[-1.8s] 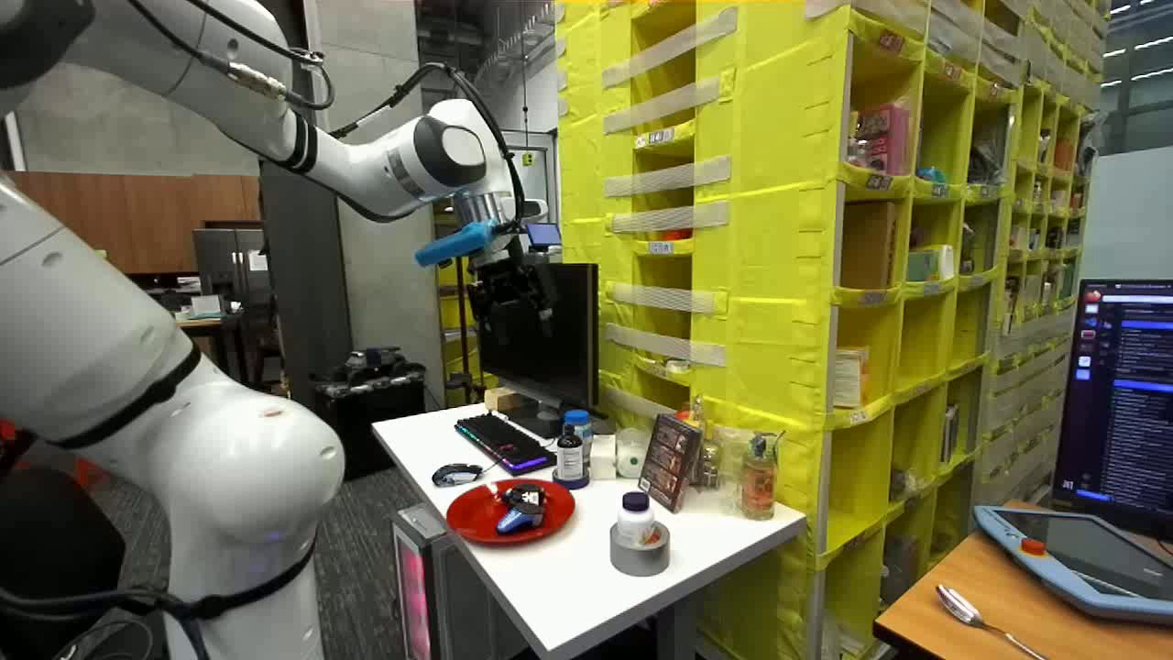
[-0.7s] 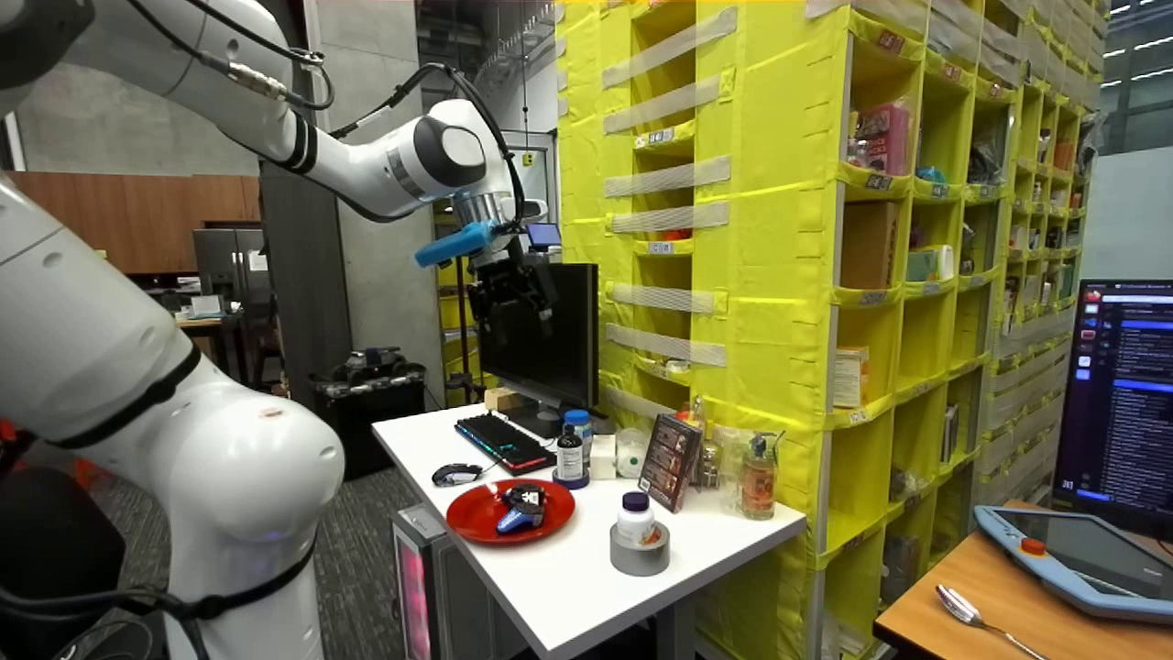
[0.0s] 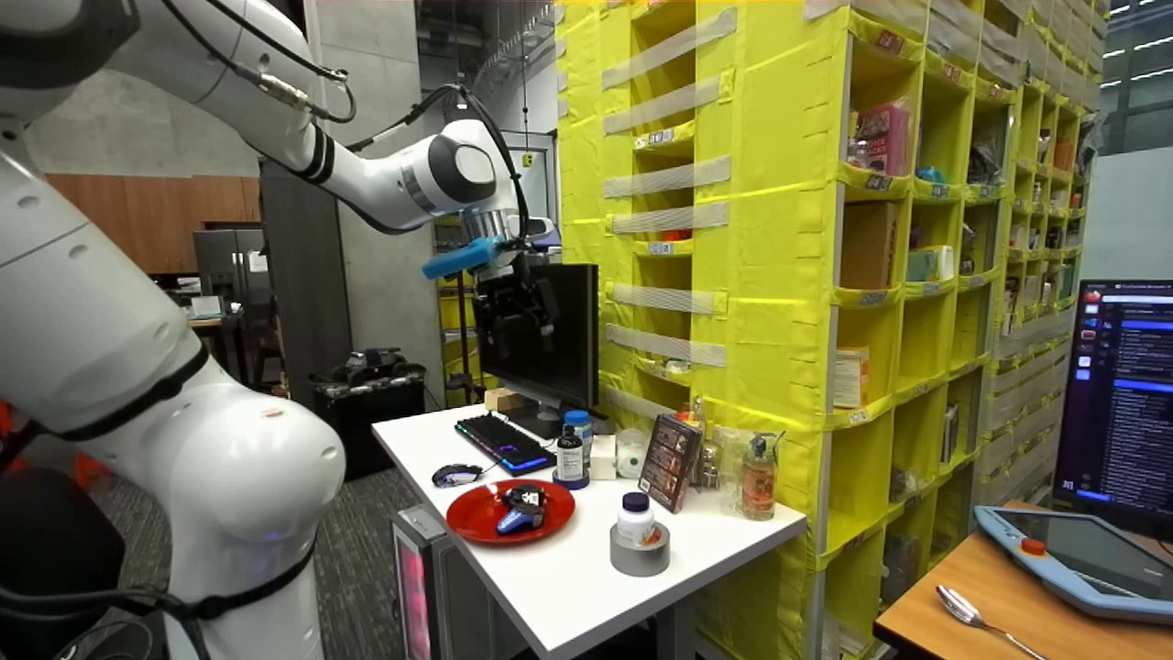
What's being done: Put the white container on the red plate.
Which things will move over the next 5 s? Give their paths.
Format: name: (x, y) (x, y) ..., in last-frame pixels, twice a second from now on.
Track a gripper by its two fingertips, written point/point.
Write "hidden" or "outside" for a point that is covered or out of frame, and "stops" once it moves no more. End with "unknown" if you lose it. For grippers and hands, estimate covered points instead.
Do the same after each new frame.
gripper: (547, 353)/(506, 359) (572, 357)/(534, 361) (617, 366)/(580, 365) (611, 400)/(575, 397) (613, 430)/(579, 425) (614, 429)/(579, 424) (617, 444)/(584, 437) (631, 464)/(601, 452) (645, 494)/(616, 481) (647, 508)/(619, 494) (651, 502)/(622, 489)

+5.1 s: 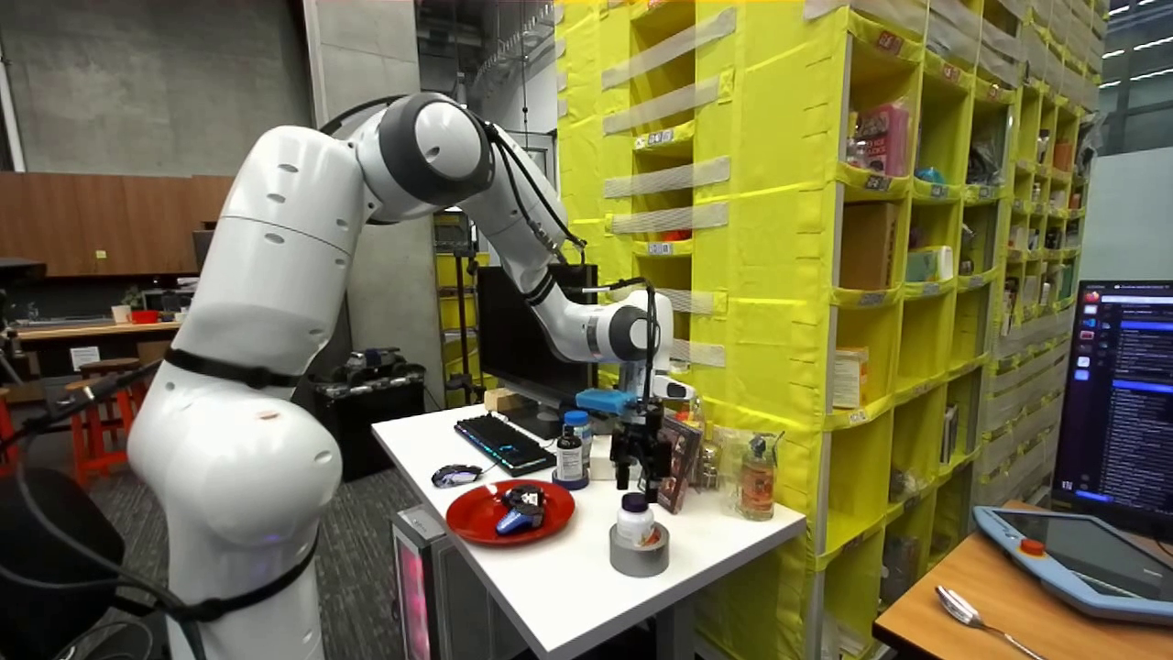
white bottle with dark blue cap: (636, 530) (636, 530) (640, 523) (643, 493) (640, 458) (616, 445) (594, 431) (565, 430) (485, 470) (467, 488) (464, 483)
gripper: (650, 502)/(622, 490) (644, 505)/(629, 498) (647, 505)/(632, 498) (650, 470)/(635, 463) (646, 432)/(629, 429) (619, 415)/(600, 418) (597, 398)/(577, 406) (571, 398)/(552, 405) (485, 445)/(468, 446) (470, 465)/(454, 465) (467, 456)/(451, 456)

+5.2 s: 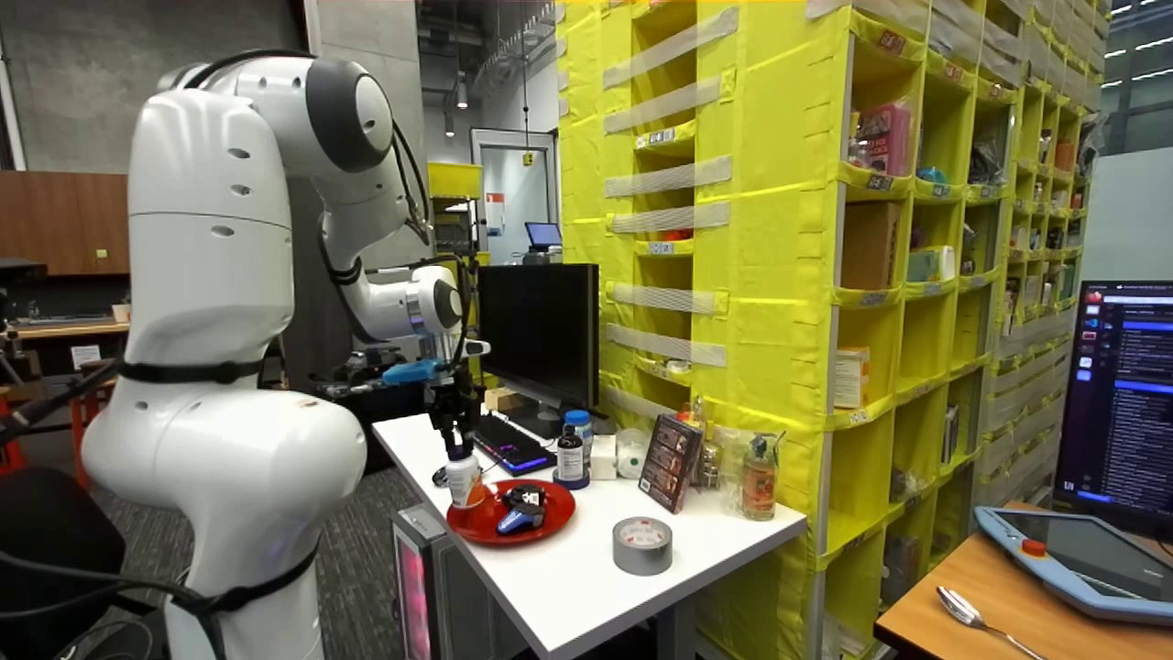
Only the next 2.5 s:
white bottle with dark blue cap: (464, 478) (484, 479) (505, 480) stops
gripper: (469, 451)/(453, 451) (490, 449)/(476, 448) (512, 455)/(498, 453) (515, 455)/(500, 453) (522, 445)/(500, 442) (523, 433)/(505, 425)

